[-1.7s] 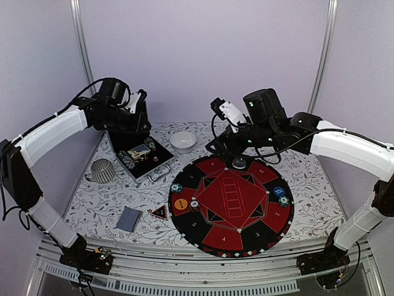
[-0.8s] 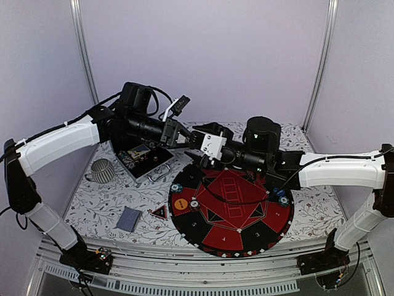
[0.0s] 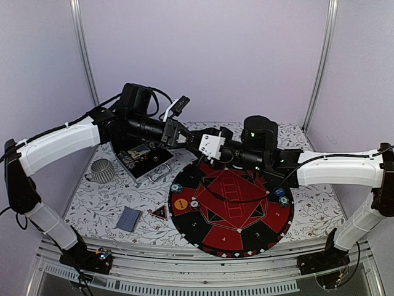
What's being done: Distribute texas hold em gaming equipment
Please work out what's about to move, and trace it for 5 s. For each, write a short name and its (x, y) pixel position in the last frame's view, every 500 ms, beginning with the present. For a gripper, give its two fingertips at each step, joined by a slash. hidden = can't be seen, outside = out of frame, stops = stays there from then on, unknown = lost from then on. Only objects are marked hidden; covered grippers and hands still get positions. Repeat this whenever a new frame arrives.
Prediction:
red and black poker chip stack: (193, 140) hidden hidden hidden hidden (230, 197) (226, 163) (225, 153) (225, 151) stops
robot's left gripper: (198, 144)/(199, 143) (202, 161)/(203, 160) (218, 180)/(220, 179) (222, 183)/(224, 182) (236, 211)/(239, 211) (233, 204)/(235, 203) (228, 158)/(228, 155) (228, 151)/(228, 148) (229, 150)/(229, 148) (229, 149)/(229, 147) (229, 149)/(229, 143)
robot's right gripper: (189, 147)/(193, 132) (194, 164)/(198, 150) (211, 182)/(216, 171) (220, 190)/(232, 169) (235, 171)/(254, 153) (242, 168)/(261, 160) (226, 171)/(239, 149) (219, 161)/(227, 140) (218, 155)/(225, 139) (219, 153)/(224, 141) (219, 152)/(224, 140)

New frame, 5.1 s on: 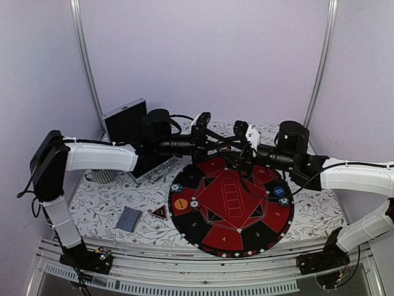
red and black poker chip stack: (225, 148) (225, 149) (228, 152) (237, 171) (249, 192) (257, 206) hidden hidden hidden (258, 212) (258, 212)
robot's left gripper: (229, 149)/(229, 143) (228, 152)/(230, 143) (219, 156)/(226, 146) (213, 154)/(223, 146) (201, 148)/(213, 142) (196, 149)/(208, 142) (192, 147)/(203, 140) (188, 144)/(199, 137) (183, 139)/(193, 132) (176, 134)/(186, 126) (174, 134)/(184, 127)
robot's right gripper: (219, 152)/(224, 141) (219, 153)/(224, 143) (223, 157)/(228, 147) (230, 177)/(235, 169) (245, 208)/(252, 202) (255, 209)/(263, 205) (256, 211)/(264, 209) (252, 211)/(261, 209) (252, 212)/(263, 210) (250, 210)/(271, 206) (246, 169)/(269, 164)

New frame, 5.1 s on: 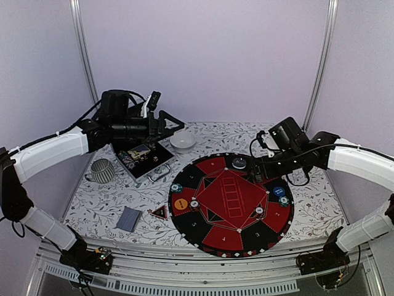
red and black poker chip stack: (259, 212) (259, 212) (259, 212) (259, 212) (260, 214) (260, 214) (260, 214) (261, 213) (263, 212) (270, 211) (271, 210)
robot's left gripper: (173, 132)/(183, 125) (171, 133)/(181, 126) (169, 134)/(179, 127) (168, 135)/(178, 129) (166, 134)/(176, 127) (165, 135)/(175, 128) (164, 136)/(174, 129) (162, 134)/(172, 127) (159, 133)/(169, 125) (156, 133)/(166, 127) (152, 131)/(162, 126)
robot's right gripper: (248, 174)/(269, 169) (251, 202)/(258, 199) (252, 203)/(253, 203) (253, 207)/(254, 207) (250, 210)/(257, 206) (246, 207)/(267, 197) (250, 218)/(265, 211) (253, 216)/(261, 212) (257, 212)/(266, 209) (267, 210)/(276, 208) (258, 210)/(279, 206)

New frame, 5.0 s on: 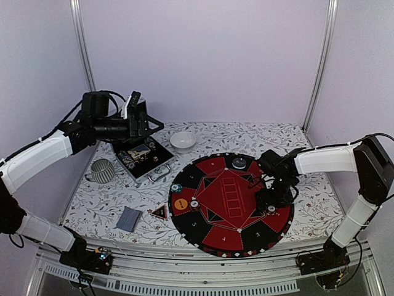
robot's left gripper: (152, 131)/(163, 126) (148, 132)/(159, 128) (144, 138)/(156, 138) (140, 145)/(151, 146) (138, 148)/(148, 148) (137, 148)/(146, 147) (137, 149)/(146, 147) (132, 149)/(144, 148) (137, 176)/(156, 177) (120, 218)/(145, 223) (118, 216)/(143, 221)
robot's right gripper: (258, 210)/(279, 206) (243, 175)/(264, 170) (260, 206)/(260, 181) (274, 225)/(266, 203) (272, 223)/(265, 205) (272, 217)/(269, 208) (275, 223)/(267, 202) (253, 190)/(250, 163) (243, 129)/(262, 111) (245, 157)/(263, 141) (243, 161)/(260, 146)

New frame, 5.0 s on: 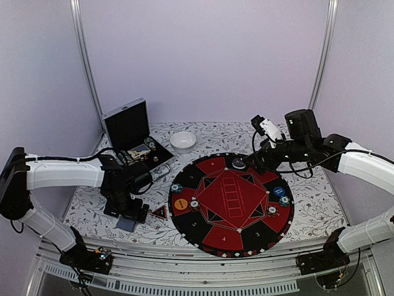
blue-backed deck of cards: (129, 219) (129, 219) (129, 219) (130, 218) (131, 217) (169, 207) (185, 203) (185, 202) (186, 201) (185, 199) (183, 194)
robot's left gripper: (118, 216)/(143, 222) (117, 218)/(141, 223) (121, 223)/(141, 227) (122, 224)/(140, 228) (125, 222)/(138, 225) (161, 202)/(172, 212) (170, 206)/(177, 219) (172, 203)/(179, 216) (173, 202)/(179, 215) (170, 197)/(180, 217) (163, 174)/(178, 202)
robot's right gripper: (244, 161)/(261, 146) (243, 162)/(259, 147) (243, 163)/(259, 148) (243, 164)/(259, 148) (243, 164)/(259, 148) (225, 155)/(236, 150) (207, 182)/(214, 186) (194, 198)/(198, 202) (187, 200)/(189, 203) (186, 201)/(186, 202) (190, 186)/(190, 186)

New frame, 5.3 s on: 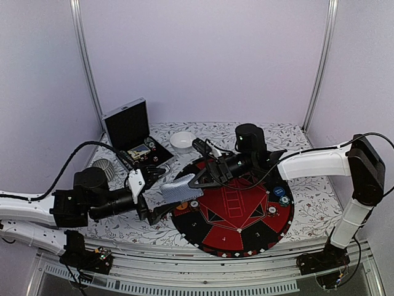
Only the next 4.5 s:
blue-backed deck of cards: (182, 189) (181, 190) (180, 190) (180, 189) (180, 188) (179, 188) (178, 187) (176, 185) (176, 184) (177, 182)
robot's left gripper: (165, 171)/(180, 202) (173, 177)/(183, 208) (174, 176)/(185, 206) (173, 177)/(182, 202) (176, 181)/(183, 201) (176, 181)/(183, 200) (175, 181)/(182, 199) (172, 180)/(179, 197) (170, 180)/(177, 197) (171, 177)/(178, 194)
robot's right gripper: (190, 187)/(190, 188) (189, 188)/(189, 189) (188, 187)/(188, 188) (188, 186)/(187, 187) (188, 186)/(188, 186) (188, 185)/(188, 187) (181, 182)/(184, 184) (181, 184)/(187, 184) (183, 182)/(190, 181) (178, 180)/(185, 177)

